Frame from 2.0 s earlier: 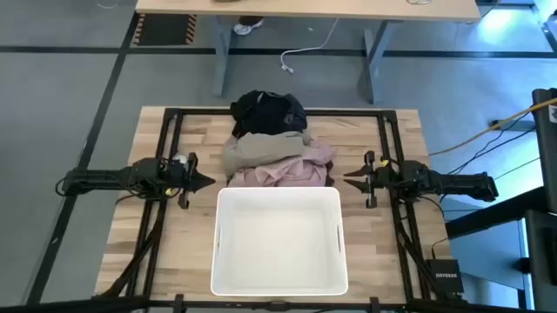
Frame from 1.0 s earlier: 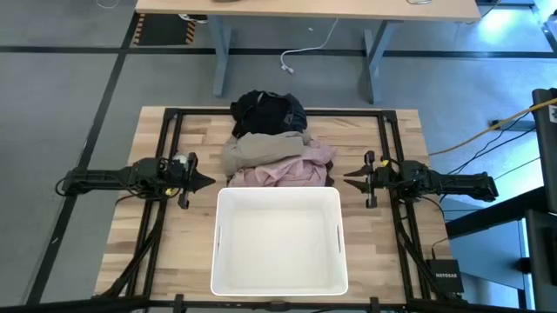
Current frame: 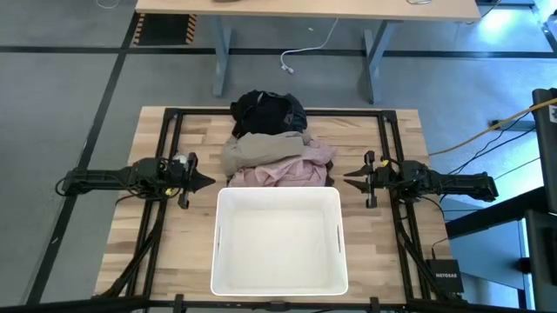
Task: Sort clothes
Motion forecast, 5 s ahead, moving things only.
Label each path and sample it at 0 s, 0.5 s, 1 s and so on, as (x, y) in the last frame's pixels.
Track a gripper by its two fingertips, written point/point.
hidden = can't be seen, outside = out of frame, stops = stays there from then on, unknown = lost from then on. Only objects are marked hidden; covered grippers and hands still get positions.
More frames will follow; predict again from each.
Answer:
beige garment: (264, 151) (264, 151) (264, 151) (264, 151) (264, 151) (264, 151) (264, 151) (263, 151) (261, 150) (265, 143) (288, 146)
robot's left gripper: (215, 182)/(215, 182) (215, 180)/(215, 180) (209, 173)/(209, 173) (201, 160)/(201, 160) (191, 135)/(191, 135) (192, 130)/(192, 130) (198, 138)/(198, 138) (204, 139)/(204, 139) (214, 145)/(214, 145) (214, 143)/(214, 143) (212, 139)/(212, 139)
robot's right gripper: (344, 180)/(344, 175) (344, 180)/(344, 175) (344, 177)/(344, 172) (356, 167)/(355, 163) (362, 138)/(363, 134) (316, 148)/(319, 138) (296, 158)/(297, 148) (278, 158)/(278, 148) (278, 160)/(278, 153) (272, 127)/(272, 127) (287, 97)/(287, 97)

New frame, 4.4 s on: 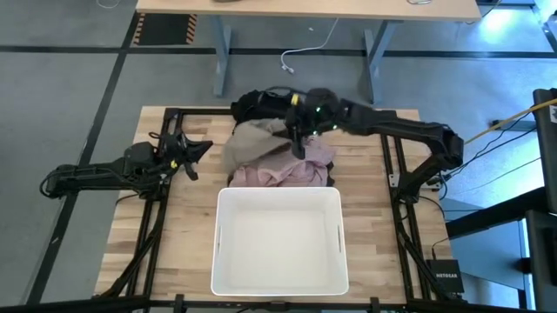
beige garment: (260, 143) (283, 145) (306, 148) (326, 195) (321, 215) (307, 232) (297, 244) (280, 248) (275, 248) stops
robot's left gripper: (214, 144)/(214, 144) (212, 139)/(212, 139) (212, 139)/(212, 139) (211, 138)/(211, 138) (211, 138)/(211, 138) (212, 139)/(212, 139) (218, 151)/(218, 151) (221, 153)/(221, 153) stops
robot's right gripper: (273, 134)/(273, 133) (281, 103)/(281, 102) (321, 73)/(321, 73) (320, 147)/(320, 147) (283, 179)/(283, 178) (271, 207)/(271, 206) (265, 216)/(263, 210) (286, 175)/(284, 160) (293, 124)/(296, 112) (300, 155)/(299, 144) (288, 179)/(285, 167)

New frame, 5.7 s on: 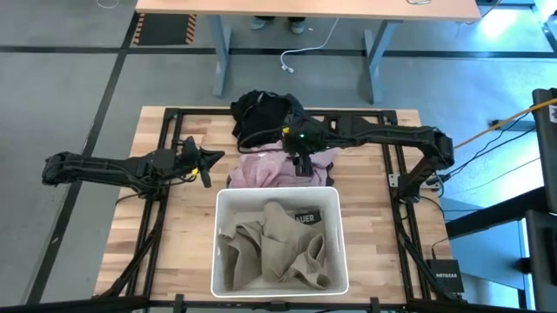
pink garment: (282, 167) (281, 168) (279, 161) (277, 155) (276, 141) (283, 145) (289, 195) (286, 217) stops
robot's right gripper: (287, 158)/(288, 145) (293, 180)/(291, 169) (289, 169)/(288, 168) (280, 144)/(280, 143) (281, 109)/(281, 108) (298, 119)/(298, 118) (306, 196)/(306, 195) (291, 205)/(290, 203) (292, 201)/(290, 187) (307, 171)/(305, 153) (325, 146)/(325, 130)

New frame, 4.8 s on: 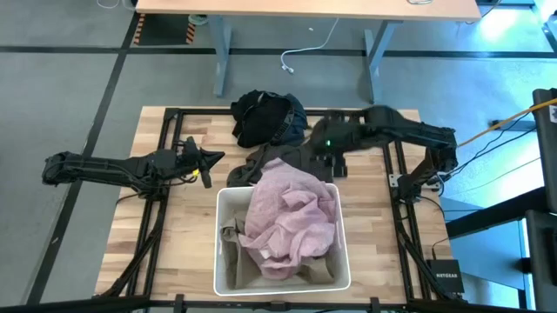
beige garment: (277, 247) (277, 247) (277, 247) (273, 250) (264, 259) (259, 263) stops
pink garment: (288, 219) (288, 219) (288, 219) (285, 223) (276, 231) (272, 236) (273, 235) (274, 237) (277, 244) (278, 248) (277, 249)
white plastic bin: (280, 239) (280, 239) (280, 239) (276, 243) (267, 251) (262, 256) stops
robot's right gripper: (321, 155)/(321, 138) (330, 139)/(332, 124) (332, 164)/(330, 151) (311, 185)/(303, 172) (293, 183)/(286, 170) (285, 182)/(282, 164) (298, 207)/(295, 193) (287, 193)/(286, 191) (288, 213)/(286, 209) (296, 244)/(295, 240) (292, 226)/(289, 213)

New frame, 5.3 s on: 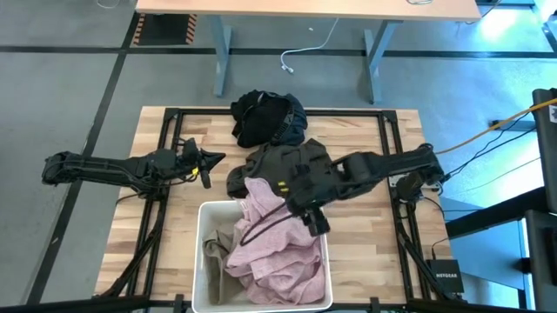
robot's right gripper: (293, 214)/(288, 195) (280, 200)/(274, 183) (290, 193)/(280, 179) (269, 200)/(257, 187) (250, 211)/(239, 196) (287, 237)/(279, 223) (299, 207)/(293, 191) (311, 152)/(310, 138) (316, 129)/(320, 118) (323, 160)/(324, 151) (318, 175)/(320, 165)

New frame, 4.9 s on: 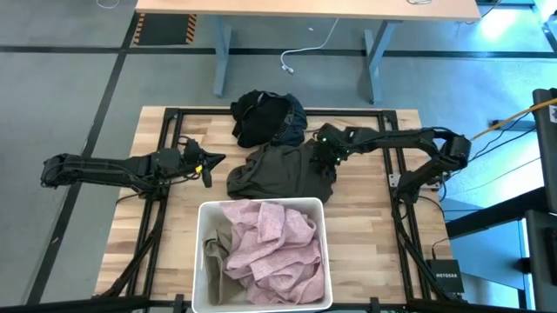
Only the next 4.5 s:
dark grey garment: (282, 172) (281, 173) (298, 163) (318, 135) (332, 113) (319, 113) (306, 114) (313, 140) (312, 176) (280, 197)
robot's left gripper: (226, 156)/(226, 156) (222, 144)/(222, 144) (223, 148)/(223, 148) stops
robot's right gripper: (317, 173)/(319, 162) (319, 174)/(321, 164) (336, 152)/(337, 150) (346, 112)/(346, 111) (348, 78)/(348, 77) (349, 63)/(349, 62) (331, 60)/(331, 59) (330, 84)/(330, 82) (349, 109)/(349, 107) (272, 150)/(272, 149)

